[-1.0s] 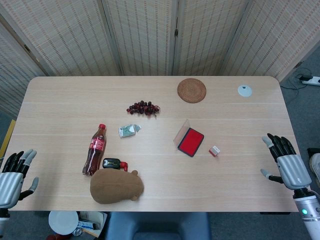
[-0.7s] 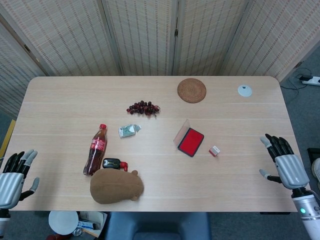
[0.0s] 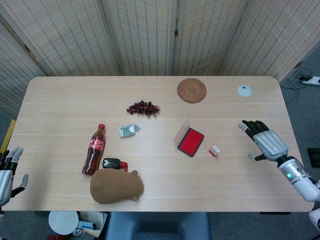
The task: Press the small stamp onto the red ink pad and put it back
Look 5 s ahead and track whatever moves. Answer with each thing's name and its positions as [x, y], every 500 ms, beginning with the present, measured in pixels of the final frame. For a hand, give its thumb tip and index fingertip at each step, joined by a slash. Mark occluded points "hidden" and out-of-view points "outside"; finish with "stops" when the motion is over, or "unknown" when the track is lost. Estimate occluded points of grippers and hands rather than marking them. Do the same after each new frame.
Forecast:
small red and white stamp: [214, 151] [214, 151] [214, 151] [214, 151] [214, 151] [211, 148] [206, 142] [196, 138] [194, 139] [194, 141] [196, 141]
left hand: [26, 175]/[22, 149] [22, 172]/[17, 147] [21, 173]/[14, 147] [19, 173]/[13, 147] [18, 172]/[12, 147] [18, 171]/[11, 146] stops
right hand: [249, 155]/[238, 125] [236, 154]/[220, 131] [225, 157]/[209, 140] [221, 157]/[209, 143] [219, 154]/[209, 144] [215, 150]/[208, 143] [210, 145]/[203, 137] [199, 141]/[192, 134] [197, 142]/[190, 135] [197, 144]/[190, 136] [200, 144]/[192, 137]

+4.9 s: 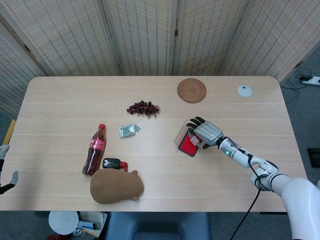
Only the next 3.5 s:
small red and white stamp: [194, 141] [203, 142] [214, 151] stops
left hand: [16, 172]/[9, 145] [18, 172]/[12, 145] [21, 172]/[15, 146] [22, 173]/[15, 146] [21, 173]/[15, 146] [20, 173]/[14, 146] [21, 172]/[15, 146] [25, 173]/[19, 147]
right hand: [198, 143]/[190, 136] [207, 145]/[201, 137] [218, 154]/[211, 145] [218, 156]/[211, 148] [218, 157]/[211, 147] [220, 157]/[208, 140] [232, 155]/[221, 130] [265, 163]/[265, 133]

